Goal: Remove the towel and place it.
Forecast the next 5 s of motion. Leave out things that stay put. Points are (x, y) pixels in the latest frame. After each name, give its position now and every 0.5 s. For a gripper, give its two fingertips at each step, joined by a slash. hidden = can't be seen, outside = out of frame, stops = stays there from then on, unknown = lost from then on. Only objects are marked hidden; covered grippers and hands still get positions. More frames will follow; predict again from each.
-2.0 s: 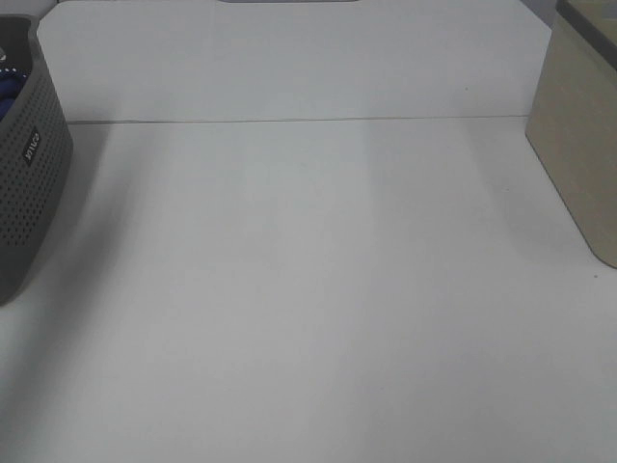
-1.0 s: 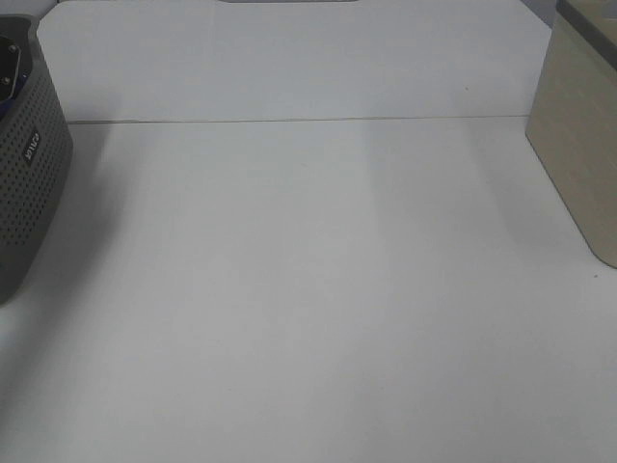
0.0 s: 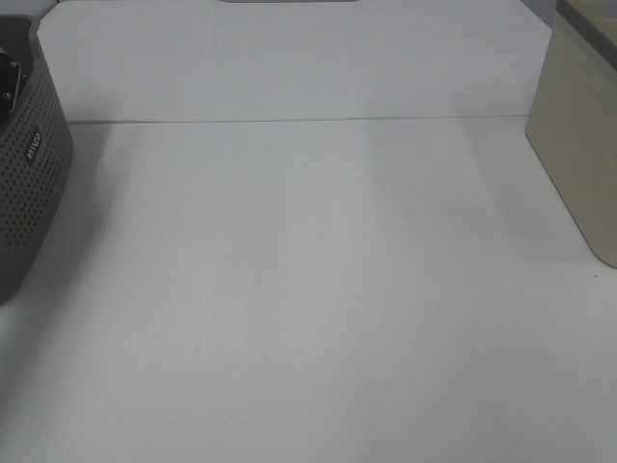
blue towel: (8, 94) (10, 95) (10, 95) (10, 95) (12, 81) (19, 68) (32, 70) (46, 73) (63, 81) (79, 93) (90, 96)
right gripper: outside outside outside outside outside outside outside (476, 89)/(489, 62) (325, 47)/(330, 39) (166, 43)/(172, 33) (102, 13)/(110, 5)

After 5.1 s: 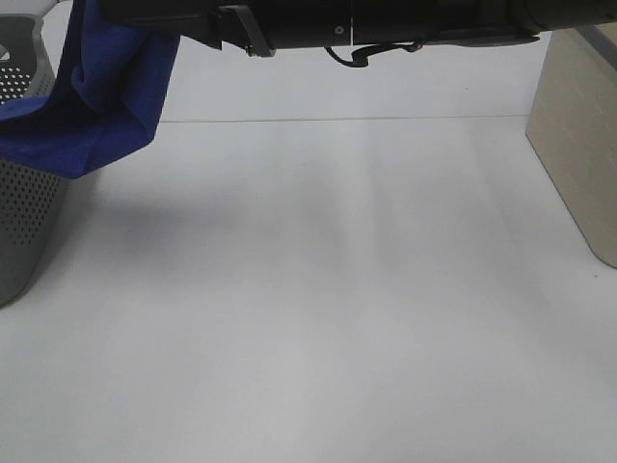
blue towel: (92, 96) (92, 98) (89, 99) (67, 106) (84, 99) (76, 99) (81, 101) (101, 104) (157, 95) (225, 62) (209, 56)
right gripper: (100, 8)/(108, 0) (89, 1)/(98, 1) (12, 19)/(31, 10) (4, 58)/(7, 49) (14, 99)/(22, 91) (2, 117)/(2, 111) (30, 133)/(30, 127) (99, 141)/(98, 135) (241, 152)/(237, 146) (370, 96)/(366, 91) outside

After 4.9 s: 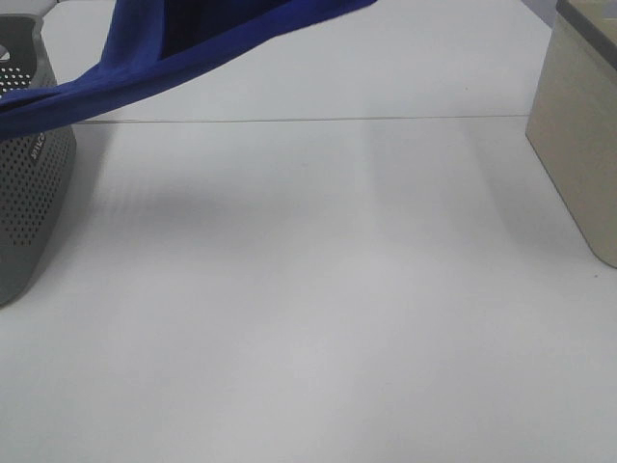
blue towel: (175, 46) (301, 84) (315, 108) (270, 91) (283, 71) (289, 67) (296, 65) (307, 72) (329, 86) (325, 87) (305, 88)

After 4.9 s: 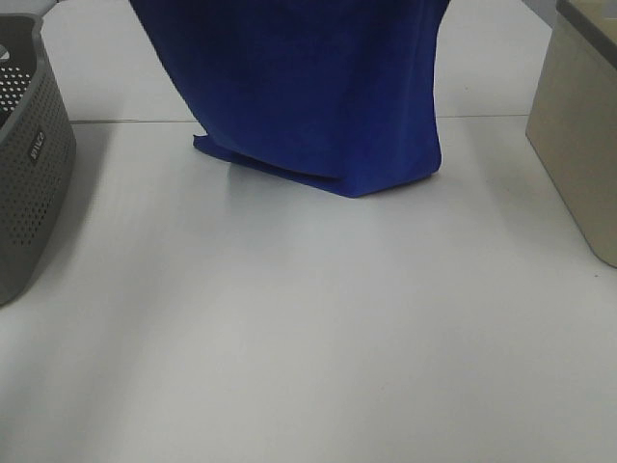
blue towel: (309, 85) (279, 105) (289, 177) (298, 257) (301, 311) (305, 333) (305, 333) (303, 333) stops
left gripper: outside (58, 27)/(66, 21) (55, 178)/(64, 170) (56, 361)/(67, 351) outside outside outside outside outside outside outside
right gripper: outside (476, 27)/(469, 21) (522, 163)/(512, 155) (561, 282)/(550, 270) outside outside outside outside outside outside outside

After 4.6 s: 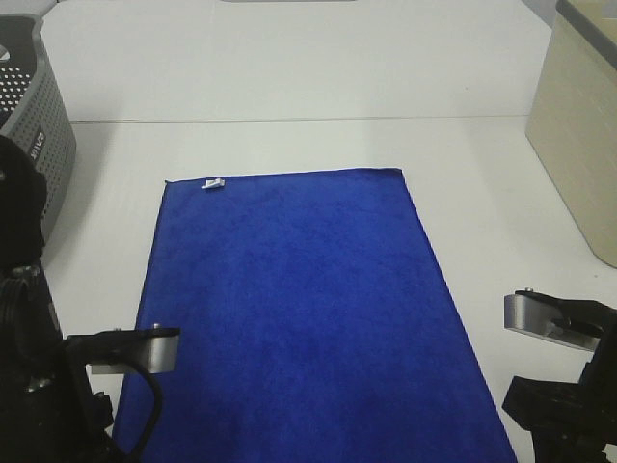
left gripper: outside outside outside (123, 159)/(172, 150) (153, 169)/(196, 158) (148, 194)/(188, 182) (145, 197)/(185, 184) (132, 197)/(170, 182) (143, 195)/(181, 182) (177, 191)/(214, 179) (203, 183)/(235, 180)
right gripper: outside outside outside (525, 99)/(478, 82) (487, 127)/(445, 112) (457, 166)/(419, 155) (432, 185)/(397, 176) (422, 185)/(389, 177) (423, 180)/(390, 175) (420, 180)/(389, 175) (390, 176)/(367, 174)

